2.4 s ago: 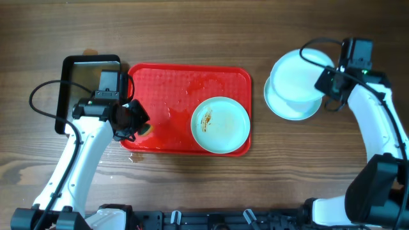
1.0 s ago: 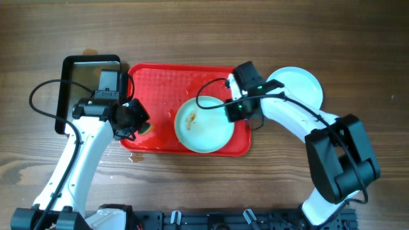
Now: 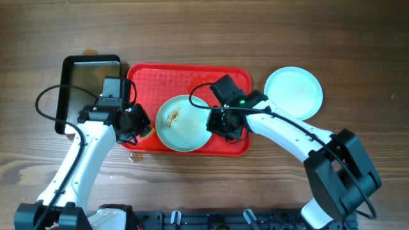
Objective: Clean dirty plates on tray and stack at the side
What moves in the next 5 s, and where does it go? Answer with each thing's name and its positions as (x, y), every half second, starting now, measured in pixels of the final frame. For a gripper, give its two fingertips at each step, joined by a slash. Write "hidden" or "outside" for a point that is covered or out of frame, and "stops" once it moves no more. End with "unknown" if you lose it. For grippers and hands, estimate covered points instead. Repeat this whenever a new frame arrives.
pale green plate: (184, 123) (183, 123) (178, 123) (181, 123) (181, 123) (181, 123) (180, 123) (179, 123) (181, 123) (180, 123) (188, 107)
green and orange sponge: (143, 129) (148, 128) (171, 122) (178, 117) (180, 124) (172, 114) (177, 124) (173, 122) (185, 114) (177, 111) (164, 105)
robot's left gripper: (142, 125)/(142, 125) (143, 125)/(143, 125) (169, 124)/(169, 124) (177, 119)/(177, 119) (175, 124)/(175, 124) (154, 114)/(154, 114) (176, 131)/(176, 131) (147, 124)/(147, 124) (184, 115)/(184, 115) (153, 121)/(153, 121) (142, 113)/(142, 113)
robot's right gripper: (209, 129)/(218, 133) (208, 136)/(208, 136) (204, 127)/(204, 127) (208, 126)/(208, 126) (208, 126)/(208, 126) (208, 126)/(208, 126) (208, 126)/(208, 126) (206, 126)/(206, 126) (207, 126)/(207, 126) (206, 125)/(206, 125) (211, 121)/(212, 121)

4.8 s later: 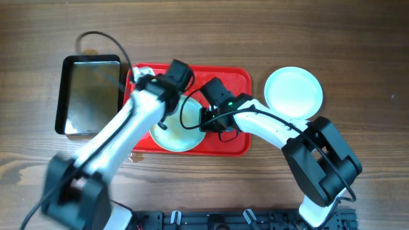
pale green plate: (178, 123) (202, 82) (227, 55) (257, 57) (284, 79) (293, 92) stops
green and orange sponge: (164, 105) hidden hidden hidden hidden hidden (93, 88) (95, 102) stops
robot's left gripper: (143, 107)/(143, 107) (145, 118)/(145, 118) (146, 119)/(146, 119) (149, 120)/(150, 120) (152, 120)/(152, 120) (153, 116)/(153, 116) (89, 84)/(89, 84) (86, 101)/(93, 95) (89, 99)/(90, 98) (86, 86)/(86, 86) (99, 107)/(99, 106)
robot's right gripper: (206, 126)/(206, 126) (232, 73)/(233, 73) (245, 40)/(246, 40) (260, 59)/(260, 59) (328, 88)/(328, 88) (283, 81)/(305, 97) (198, 132)/(224, 131) (165, 164)/(195, 156) (166, 164)/(195, 156) (167, 164)/(197, 157) (169, 166)/(198, 159)

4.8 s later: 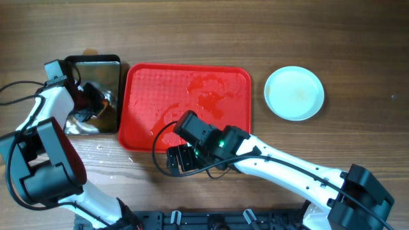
robot's left gripper: (101, 106)/(101, 106) (69, 73)/(69, 73) (87, 101)/(87, 101) (82, 90)/(82, 90) (80, 90)/(80, 90) (100, 114)/(100, 114) (82, 95)/(82, 95) (76, 103)/(96, 77) stops
robot's right gripper: (168, 165)/(198, 158) (169, 165)/(198, 159) (169, 164)/(199, 158) (171, 165)/(200, 159) (171, 166)/(201, 159) (171, 166)/(201, 159) (171, 166)/(201, 160) (255, 176)/(286, 169) (275, 168)/(305, 169) (260, 137)/(287, 121) (272, 129)/(301, 113)

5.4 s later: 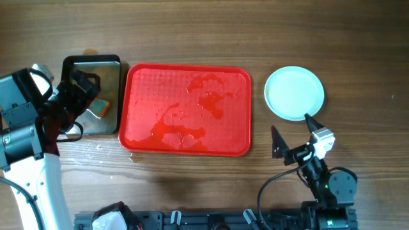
robot's left gripper: (77, 103)/(97, 78) (77, 103)/(97, 78) (77, 103)/(97, 78) (84, 107)/(108, 83) (126, 109)/(155, 114) (125, 122)/(154, 126) (105, 124)/(136, 120) (103, 122)/(136, 120) stops
robot's right gripper: (274, 125)/(306, 115) (289, 118)/(323, 115) stops

